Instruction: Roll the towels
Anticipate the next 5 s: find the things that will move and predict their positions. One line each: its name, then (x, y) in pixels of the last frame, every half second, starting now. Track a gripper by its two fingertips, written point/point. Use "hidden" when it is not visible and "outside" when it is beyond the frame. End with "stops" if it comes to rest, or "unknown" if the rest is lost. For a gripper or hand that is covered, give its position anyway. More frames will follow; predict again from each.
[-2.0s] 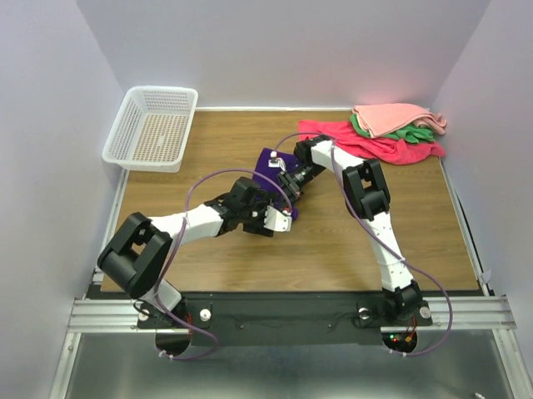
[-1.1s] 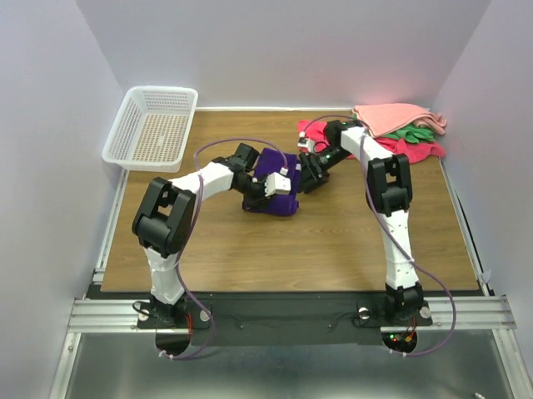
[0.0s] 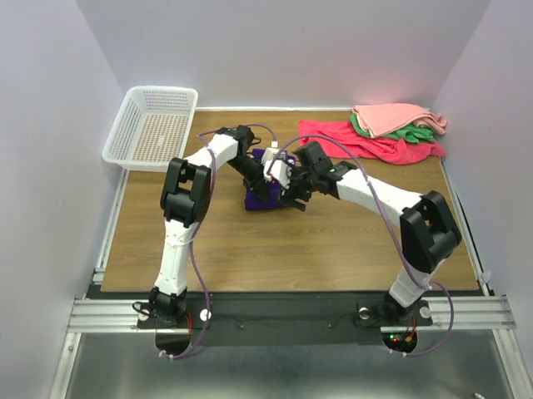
purple towel: (272, 180) (267, 181) (263, 183) (261, 184) (260, 184) (257, 186) (255, 189) (254, 191) stops
robot's left gripper: (267, 202)/(269, 204) (268, 202)/(269, 204) (260, 199)/(262, 200) (234, 176)/(238, 179) (211, 172)/(222, 188) (226, 194)/(229, 215) (254, 195)/(251, 217) (250, 209)/(250, 209) (248, 210)/(248, 210) (247, 210)/(247, 210) (246, 203)/(246, 203)
robot's right gripper: (287, 205)/(290, 184) (279, 212)/(280, 191) (277, 197)/(277, 197) (281, 197)/(281, 196) (278, 197)/(279, 197) (268, 201)/(268, 201) (266, 212)/(266, 212) (267, 210)/(270, 210) (269, 192)/(273, 191) stops

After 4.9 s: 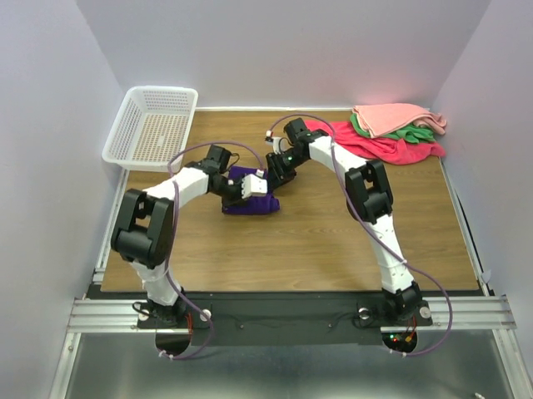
purple towel: (250, 192) (250, 191) (249, 191) (249, 192) (248, 192) (255, 194) (262, 202) (264, 207) stops
robot's left gripper: (245, 204)/(245, 204) (246, 200)/(246, 200) (247, 200)/(247, 200) (247, 200)/(247, 201) (245, 198)/(246, 202) (194, 146)/(207, 164) (186, 139)/(204, 162) (250, 210)/(250, 233) (256, 215)/(256, 220) (257, 216)/(257, 218) (260, 207)/(260, 208)
robot's right gripper: (269, 190)/(273, 189) (282, 186)/(289, 184) (269, 201)/(273, 179) (256, 204)/(257, 181) (258, 202)/(258, 201) (268, 206)/(268, 205) (274, 210)/(274, 209) (271, 220)/(271, 219) (271, 221)/(273, 220) (284, 188)/(290, 182) (310, 174)/(320, 162)

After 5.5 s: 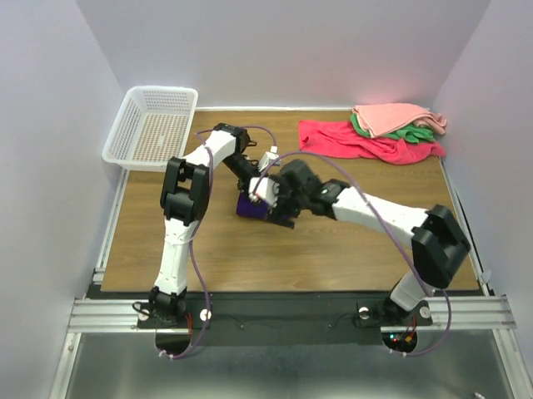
purple towel: (265, 205) (266, 202) (266, 199) (267, 195) (269, 194) (266, 201) (267, 200) (267, 200) (267, 202) (250, 206) (217, 167)
robot's left gripper: (261, 206)/(261, 207) (260, 205)/(261, 207) (251, 186)/(252, 191) (204, 160)/(212, 176) (241, 194)/(241, 216) (261, 198)/(256, 218) (263, 195)/(259, 213) (264, 202)/(263, 206) (263, 205)/(262, 210) (251, 204)/(250, 209) (227, 164)/(227, 170)
robot's right gripper: (276, 218)/(280, 193) (269, 220)/(272, 197) (270, 200)/(271, 198) (271, 201)/(272, 198) (269, 200)/(270, 199) (267, 207)/(268, 207) (268, 208)/(269, 208) (270, 208)/(272, 206) (287, 187)/(295, 183) (299, 176)/(309, 173) (300, 179)/(310, 176)

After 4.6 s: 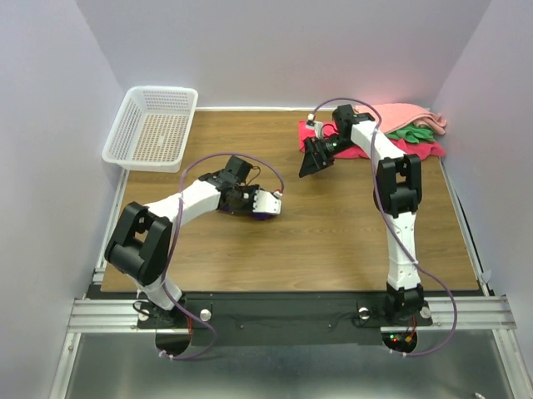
purple towel: (247, 207) (212, 161) (161, 121) (153, 111) (157, 105) (161, 105) (163, 109) (164, 112) stops
robot's left gripper: (248, 201)/(247, 206) (221, 157)/(222, 162) (153, 117)/(154, 122) (150, 115)/(151, 120) (150, 106)/(151, 111) (155, 105)/(156, 110) (160, 111)/(161, 116) (161, 108)/(164, 128) (159, 103)/(161, 125) (122, 48)/(143, 73) (183, 108)/(211, 120)
robot's right gripper: (299, 176)/(309, 173) (300, 180)/(310, 177) (301, 185)/(310, 183) (301, 188)/(311, 186) (302, 189)/(312, 188) (302, 189)/(312, 188) (301, 188)/(312, 188) (301, 188)/(312, 189) (302, 188)/(313, 188) (306, 177)/(318, 176) (332, 166)/(353, 164)

